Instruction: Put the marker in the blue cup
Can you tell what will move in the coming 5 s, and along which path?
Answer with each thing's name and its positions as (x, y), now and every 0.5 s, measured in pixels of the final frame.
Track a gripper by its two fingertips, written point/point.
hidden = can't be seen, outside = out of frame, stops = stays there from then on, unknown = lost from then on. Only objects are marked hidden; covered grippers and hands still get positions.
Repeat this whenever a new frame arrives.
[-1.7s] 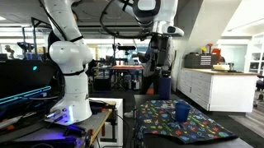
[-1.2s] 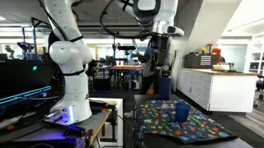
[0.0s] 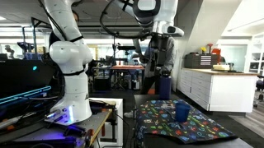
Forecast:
gripper: (157, 75)/(153, 72) (157, 75)/(153, 72) (157, 75)/(153, 72) (161, 74)/(156, 71) (163, 75)/(159, 72) (164, 76)/(160, 74) (165, 78)/(162, 76) (165, 79)/(163, 77) (166, 80)/(164, 78) (166, 82)/(165, 79) (169, 83)/(167, 80)

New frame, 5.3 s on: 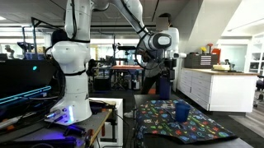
marker with orange cap: (172, 107) (172, 107) (172, 107) (172, 107) (172, 107) (172, 107) (172, 107) (172, 107) (174, 104) (177, 100) (180, 96)
gripper: (171, 85)/(169, 82) (174, 90)/(171, 86) (175, 95)/(171, 91) (177, 100)/(173, 95) (178, 105)/(174, 99) (178, 109)/(174, 103) (178, 111)/(174, 106) (178, 111)/(176, 108) (179, 110)/(178, 108) (181, 104)/(180, 103) (186, 98)/(184, 96)

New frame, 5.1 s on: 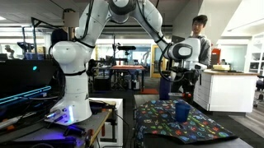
marker with orange cap: (180, 95) (186, 89) (193, 83) (198, 78) (198, 76) (198, 74) (198, 73) (197, 73) (194, 73) (192, 75) (191, 78)
gripper: (186, 97)/(185, 96) (193, 90)/(191, 89) (201, 82)/(200, 81) (206, 77)/(204, 76) (206, 73)/(204, 73) (205, 71)/(203, 70) (206, 70)/(203, 69) (206, 67)/(203, 66) (203, 67)/(200, 67) (200, 70)/(197, 69) (198, 72)/(195, 72)

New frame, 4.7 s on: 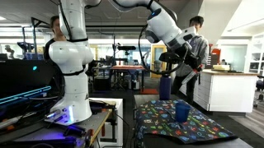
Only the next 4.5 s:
marker with orange cap: (192, 76) (190, 80) (189, 87) (187, 93) (186, 96) (184, 102) (184, 107) stops
gripper: (200, 70)/(197, 70) (197, 74)/(194, 73) (195, 81)/(193, 80) (193, 89)/(190, 88) (190, 92)/(187, 91) (189, 95)/(186, 93) (189, 95)/(181, 91) (191, 93)/(179, 88) stops

